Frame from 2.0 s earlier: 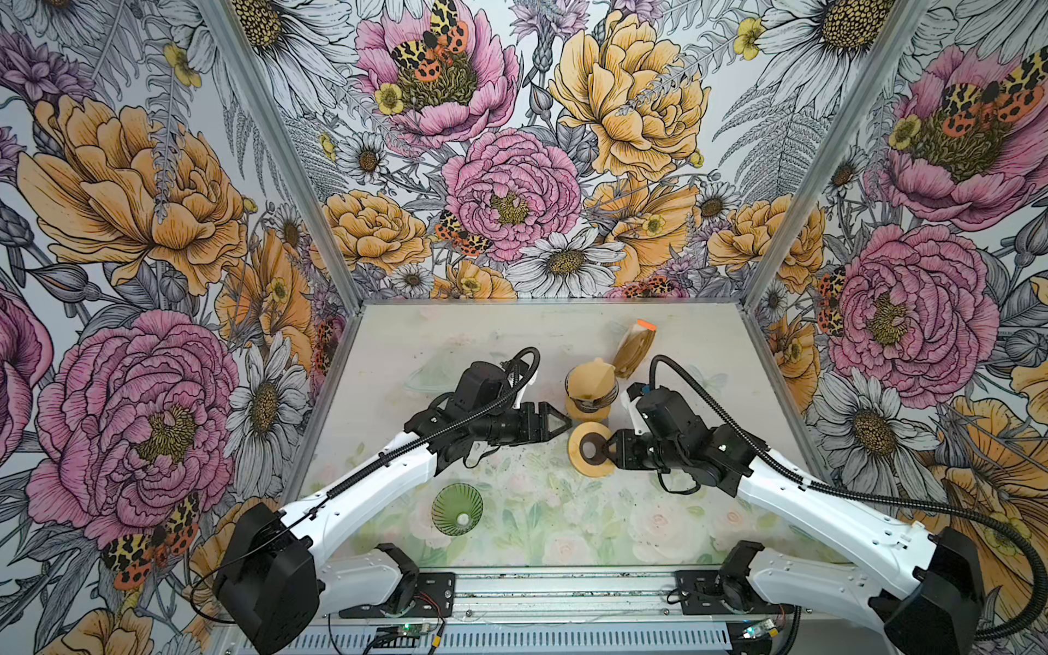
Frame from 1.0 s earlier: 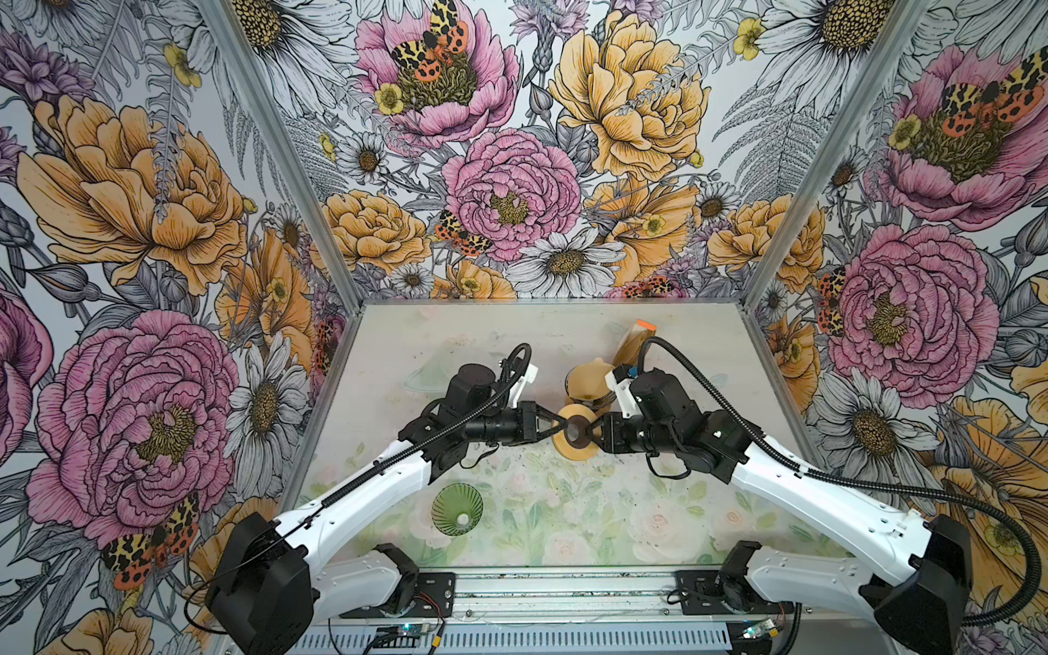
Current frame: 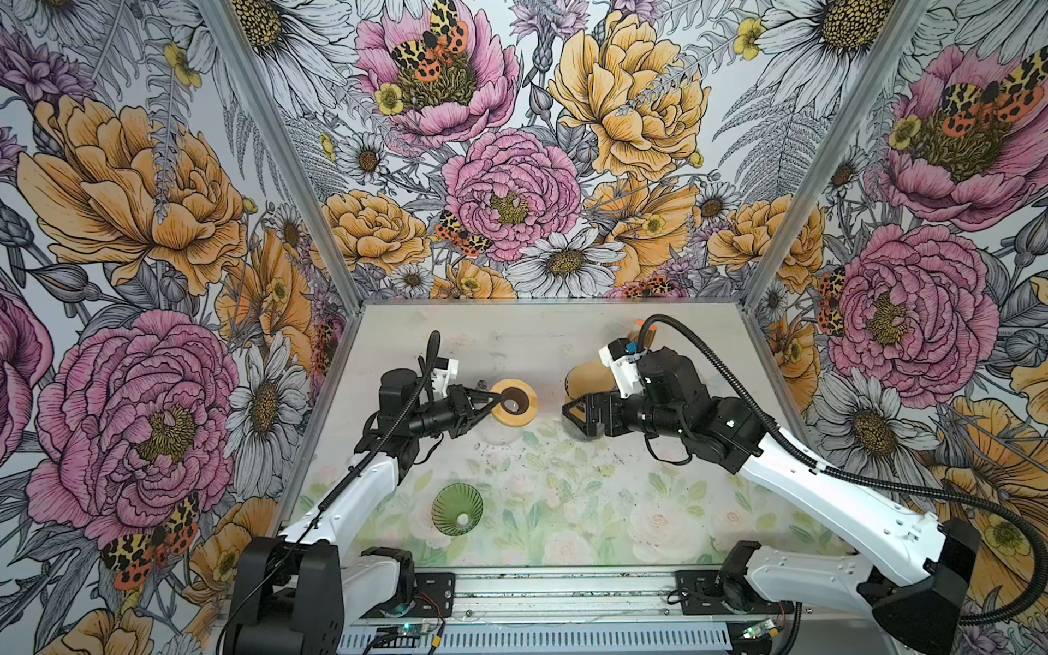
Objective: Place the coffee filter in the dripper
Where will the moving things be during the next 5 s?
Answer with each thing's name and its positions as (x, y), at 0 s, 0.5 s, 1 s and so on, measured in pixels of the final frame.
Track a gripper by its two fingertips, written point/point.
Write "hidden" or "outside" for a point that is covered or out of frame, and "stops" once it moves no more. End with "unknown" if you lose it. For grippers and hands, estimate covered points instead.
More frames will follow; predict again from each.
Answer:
robot's left gripper: (499, 401)/(500, 398) (489, 398)/(490, 395) (485, 400)/(486, 397) (482, 401)/(484, 395) (474, 404)/(479, 395) (466, 411)/(474, 402) (473, 407)/(481, 398) (474, 411)/(481, 402) (461, 430)/(475, 422) (439, 430)/(476, 417) (419, 431)/(456, 417)
robot's right gripper: (563, 410)/(598, 404) (563, 412)/(597, 405) (560, 413)/(593, 406) (560, 414)/(592, 407) (558, 415)/(590, 409) (557, 418)/(589, 411) (556, 420)/(587, 413) (555, 419)/(586, 412) (540, 442)/(569, 430) (498, 488)/(523, 474) (474, 491)/(495, 482)

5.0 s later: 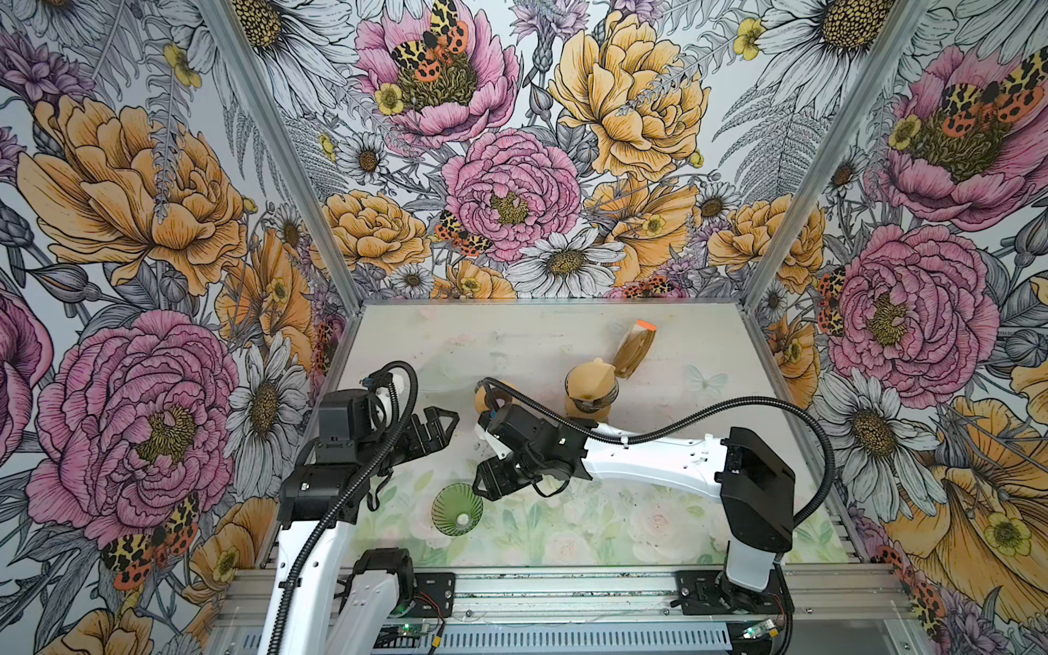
green ribbed glass dripper: (457, 509) (457, 509) (457, 509) (457, 506) (468, 477) (492, 418) (502, 384) stops
robot's left gripper: (419, 431)/(456, 417) (406, 430)/(441, 413) (407, 431)/(442, 414) (407, 430)/(442, 414) (411, 428)/(446, 413) (431, 415)/(459, 410) (436, 414)/(464, 406) (446, 420)/(474, 410) stops
robot's right gripper: (474, 491)/(495, 482) (469, 498)/(483, 493) (468, 498)/(477, 495) (471, 499)/(475, 497) (480, 478)/(483, 477) (515, 416)/(517, 415) (519, 372)/(521, 372) (517, 375)/(519, 375) (515, 381)/(517, 380) stops

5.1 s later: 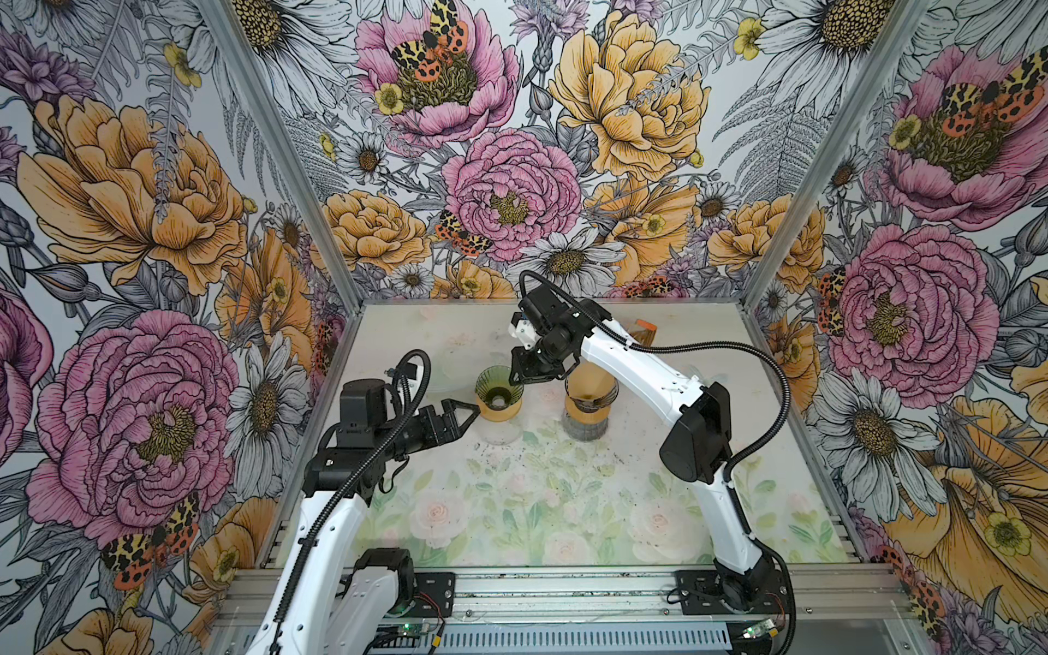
robot's left gripper: (449, 420)/(478, 410) (456, 391)/(483, 382) (464, 377)/(484, 372) (468, 380)/(483, 376) (472, 381)/(483, 378) (475, 382)/(482, 380) (474, 382)/(479, 380) (474, 382)/(479, 381) (474, 383)/(479, 381) (472, 383)/(480, 381) (462, 380)/(485, 374)

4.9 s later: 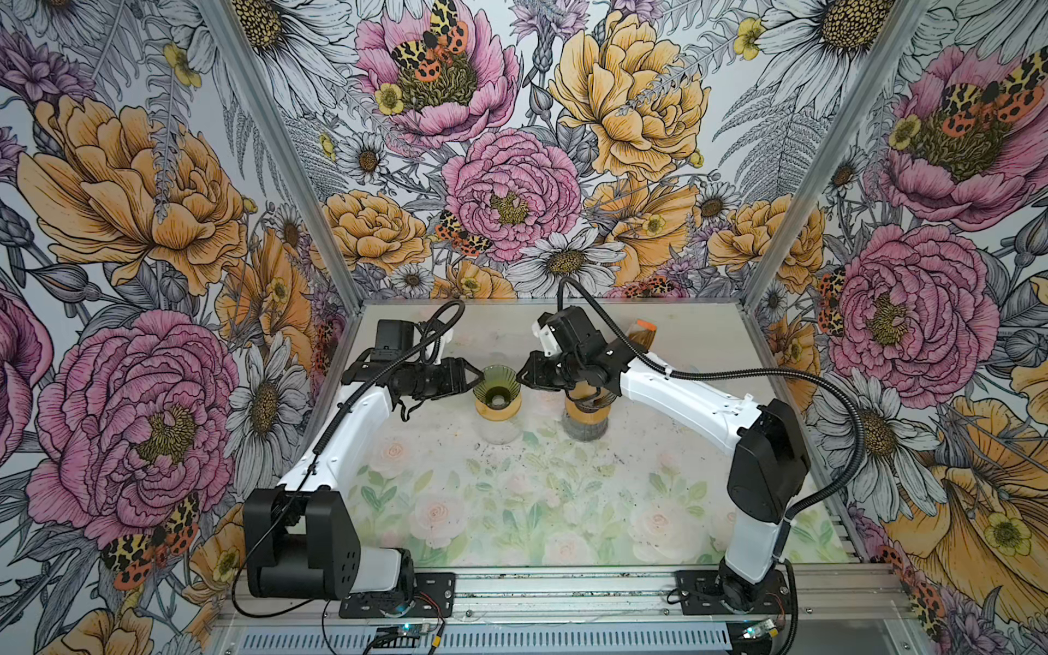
robot's left gripper: (465, 382)/(483, 377) (482, 380)/(514, 379) (512, 364)/(546, 363) (538, 365)/(571, 370) (552, 376)/(585, 384) (558, 374)/(591, 380) (558, 374)/(591, 380) (557, 375)/(591, 381) (557, 375)/(590, 380) (553, 372)/(587, 377) (543, 376)/(578, 381)
robot's right gripper: (518, 377)/(526, 378) (559, 354)/(571, 354) (642, 334)/(650, 336) (646, 339)/(652, 340) (644, 338)/(650, 339) (643, 337)/(648, 337) (640, 334)/(645, 335) (638, 336)/(642, 337) (638, 336)/(639, 336) (640, 328)/(641, 328) (643, 312)/(644, 312)

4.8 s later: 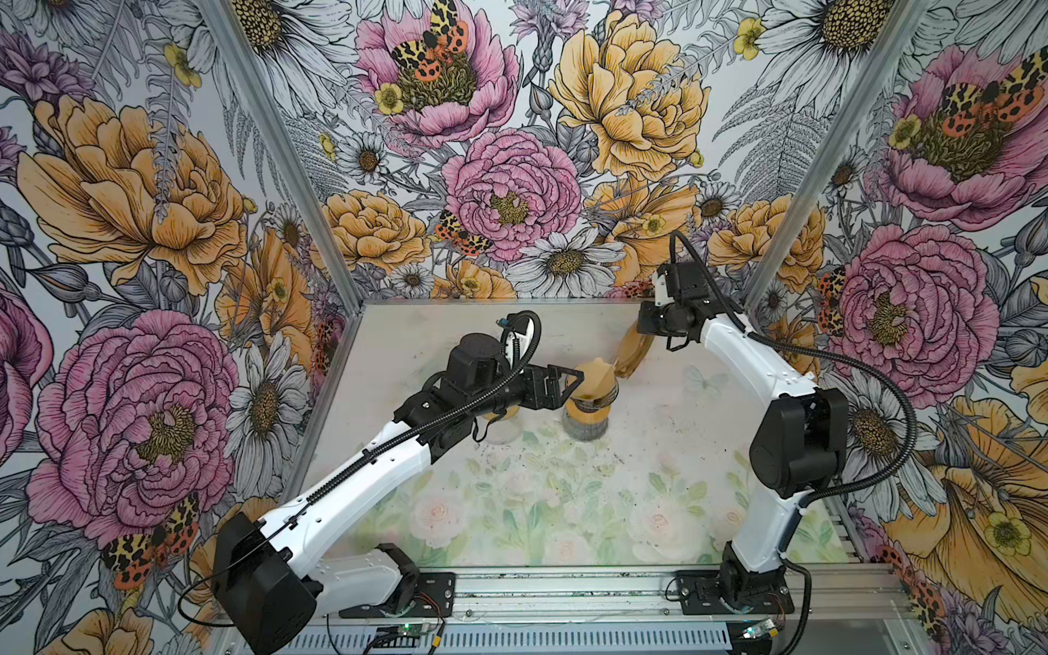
brown paper coffee filter: (632, 344) (627, 326) (568, 311) (519, 352) (504, 383) stops
robot's left gripper: (548, 372)/(581, 376) (528, 371)/(563, 376) (496, 363)/(533, 364) (480, 362)/(518, 363) (480, 364)/(518, 364) (482, 370)/(520, 370) (502, 369)/(528, 373) (519, 376)/(537, 380) (520, 378)/(532, 380) (502, 374)/(513, 376) (493, 373)/(504, 375)
robot's right gripper: (643, 321)/(644, 321) (631, 299)/(632, 299) (581, 290)/(581, 290) (533, 329)/(533, 329) (520, 354)/(521, 354) (521, 356)/(527, 356) (529, 358)/(537, 359) (578, 364)/(590, 362) (600, 370)/(613, 369) stops

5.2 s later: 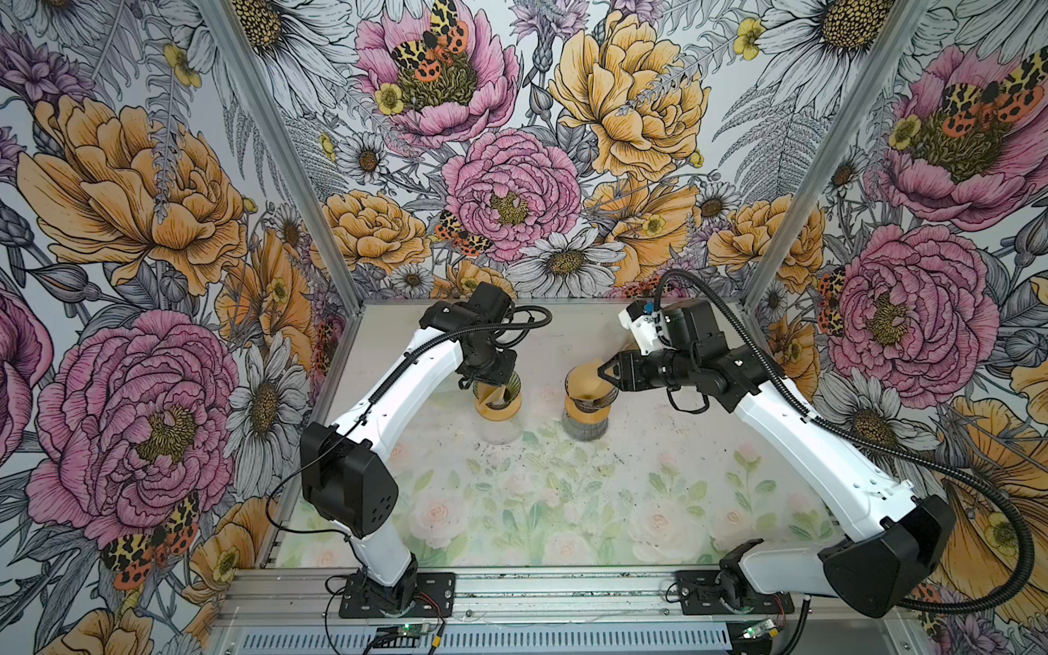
robot's left gripper: (494, 377)/(504, 379) (499, 387)/(508, 389) (501, 390)/(509, 392) (498, 393)/(505, 395) (497, 390)/(503, 391) (495, 383)/(503, 384) (491, 378)/(499, 379) (471, 364)/(485, 364) (464, 372)/(480, 371) stops
robot's right gripper: (599, 373)/(614, 371) (585, 375)/(615, 370) (562, 385)/(594, 375) (558, 385)/(590, 374) (556, 382)/(581, 374) (533, 379)/(553, 375) (514, 369)/(539, 365) (507, 373)/(533, 370) (507, 376)/(532, 372) (511, 376)/(534, 373) (518, 380)/(536, 377)

